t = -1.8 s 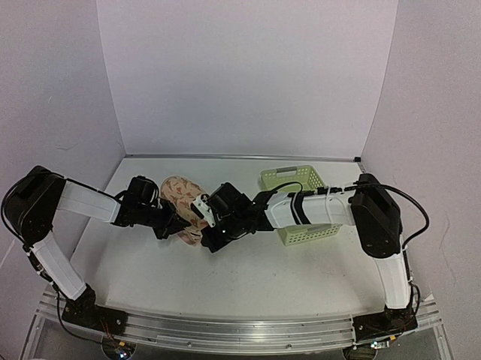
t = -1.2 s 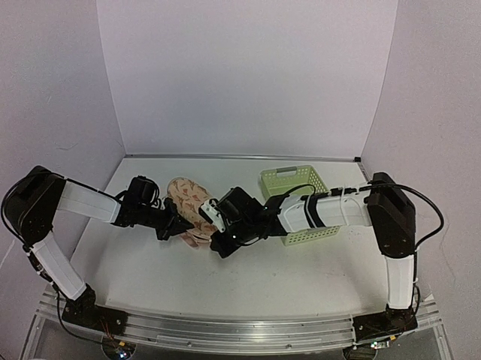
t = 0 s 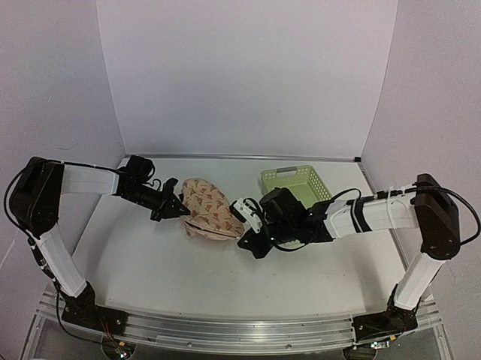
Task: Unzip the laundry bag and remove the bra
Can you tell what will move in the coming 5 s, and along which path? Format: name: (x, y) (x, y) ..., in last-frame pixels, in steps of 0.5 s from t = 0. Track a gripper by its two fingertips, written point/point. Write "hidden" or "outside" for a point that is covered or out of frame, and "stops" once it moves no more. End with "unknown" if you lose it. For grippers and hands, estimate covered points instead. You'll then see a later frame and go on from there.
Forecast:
peach patterned mesh laundry bag: (210, 211) (218, 212) (213, 210) (210, 204) (211, 204) (212, 204) (217, 204) (218, 207) (212, 211) (205, 211) (198, 212)
maroon bra: hidden (214, 214) (210, 214) hidden hidden hidden hidden hidden hidden hidden (195, 213)
robot's left gripper: (188, 213)/(188, 213) (191, 216)/(196, 211) (175, 215)/(188, 204) (180, 241)/(193, 224) (183, 239)/(194, 216) (191, 235)/(198, 221) (195, 229)/(196, 228) (193, 226)/(194, 225) (185, 232)/(186, 230) (180, 232)/(181, 230) (170, 231)/(171, 230)
robot's right gripper: (240, 244)/(240, 244) (235, 252)/(235, 252) (225, 249)/(225, 249) (208, 241)/(208, 241) (209, 241)/(209, 241) (209, 241)/(209, 241) (215, 247)/(215, 247) (225, 248)/(225, 248) (233, 245)/(233, 245) (230, 242)/(234, 238) (233, 229)/(241, 222)

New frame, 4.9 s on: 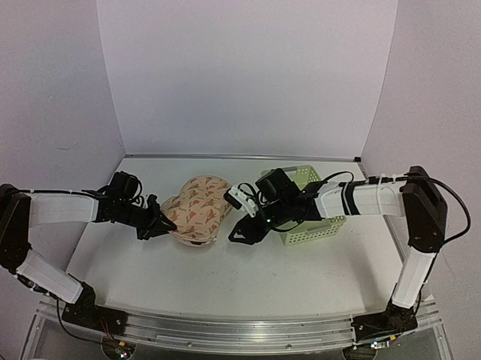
maroon bra: (196, 212) (193, 216) (193, 217) (190, 215) (187, 213) stops
robot's left gripper: (174, 229)/(175, 228) (170, 241)/(171, 239) (173, 245)/(179, 237) (163, 229)/(178, 216) (153, 215)/(171, 204) (152, 195)/(169, 188) (159, 201)/(174, 196) (166, 204)/(175, 200) (172, 204)/(172, 204) (169, 198)/(169, 198) (179, 200)/(179, 200)
robot's right gripper: (231, 238)/(238, 231) (242, 212)/(255, 208) (258, 192)/(280, 192) (259, 194)/(280, 197) (259, 194)/(280, 197) (257, 197)/(276, 199) (256, 198)/(274, 200) (256, 198)/(273, 201) (255, 199)/(272, 202) (254, 201)/(271, 203) (243, 210)/(262, 210)

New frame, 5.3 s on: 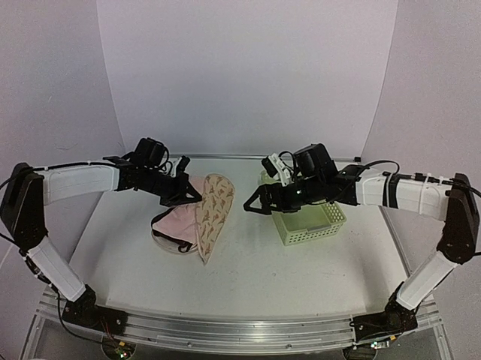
peach patterned mesh laundry bag: (197, 216) (203, 221) (212, 225) (215, 227) (215, 227) (215, 227) (215, 227) (214, 226) (213, 226) stops
robot's left gripper: (201, 199)/(201, 199) (231, 208)/(233, 207) (239, 191)/(251, 186) (187, 154)/(203, 147) (155, 160)/(173, 155) (143, 163)/(161, 158) (139, 164)/(158, 159) (138, 168)/(157, 164) stops
robot's right gripper: (245, 207)/(265, 206) (263, 192)/(285, 191) (268, 194)/(292, 193) (247, 195)/(271, 198) (207, 197)/(225, 205) (203, 203)/(215, 212) (201, 204)/(213, 214) (195, 199)/(204, 208) (189, 200)/(195, 206) (191, 205)/(191, 205) (201, 211)/(201, 212)

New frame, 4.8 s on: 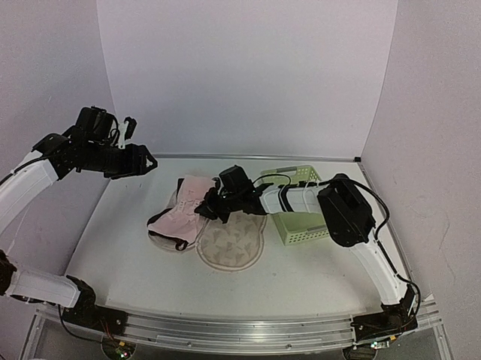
pink bra: (186, 211) (194, 219) (197, 222) (197, 223) (193, 221) (192, 217) (204, 208) (247, 193) (292, 196) (307, 200) (304, 204)
robot's right gripper: (196, 211)/(196, 211) (204, 206)/(204, 206) (206, 214)/(209, 217) (204, 213)/(211, 220) (199, 215)/(204, 220) (200, 214)/(201, 215) (209, 187)/(210, 187) (255, 162)/(255, 163) (297, 175)/(298, 175) (307, 181)/(307, 181) (303, 196)/(303, 197)

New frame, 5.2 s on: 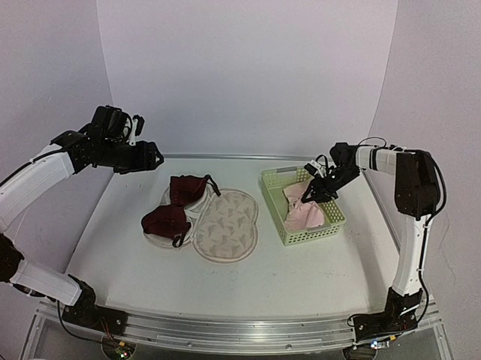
peach patterned mesh laundry bag: (204, 220) (204, 220) (204, 220) (204, 220) (204, 220) (204, 220) (204, 220) (204, 220) (206, 221) (216, 225) (223, 228)
maroon bra: (177, 208) (177, 208) (177, 208) (177, 208) (177, 208) (177, 208) (177, 208) (177, 208) (178, 210) (189, 215) (197, 221)
robot's left gripper: (142, 163)/(162, 160) (145, 165)/(165, 162) (149, 168)/(169, 165) (150, 164)/(170, 162) (154, 168)/(174, 166) (161, 188)/(174, 187) (165, 201)/(172, 200) (167, 204)/(167, 204) (172, 207)/(173, 207) (185, 216)/(185, 216) (195, 222)/(196, 222)
robot's right gripper: (303, 201)/(306, 202) (311, 197)/(321, 198) (319, 161)/(337, 165) (302, 152)/(322, 163) (239, 174)/(261, 184) (209, 183)/(229, 193) (208, 185)/(225, 195) (208, 186)/(225, 195) (208, 187)/(226, 197) (206, 195)/(225, 205) (205, 205)/(221, 214)

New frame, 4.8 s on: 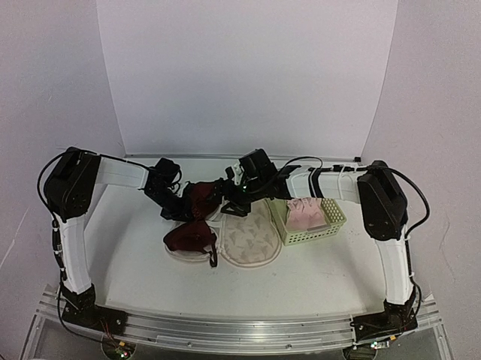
maroon bra: (196, 220) (199, 223) (197, 223) (196, 223) (195, 224) (193, 224) (197, 220) (208, 204) (245, 185) (288, 177) (304, 191)
robot's left gripper: (194, 221)/(194, 221) (195, 219)/(196, 219) (181, 205)/(181, 205) (176, 221)/(176, 221) (178, 226)/(178, 226) (179, 226)/(179, 226) (179, 226)/(179, 226) (178, 221)/(178, 221) (179, 203)/(179, 203) (176, 192)/(177, 192) (168, 197)/(168, 197)
robot's right gripper: (205, 202)/(222, 211) (204, 210)/(218, 219) (195, 214)/(208, 223) (194, 217)/(205, 225) (192, 221)/(200, 227) (194, 224)/(195, 225) (192, 218)/(192, 218) (199, 184)/(199, 184) (236, 163)/(237, 164) (279, 159)/(279, 159) (290, 174)/(291, 174)

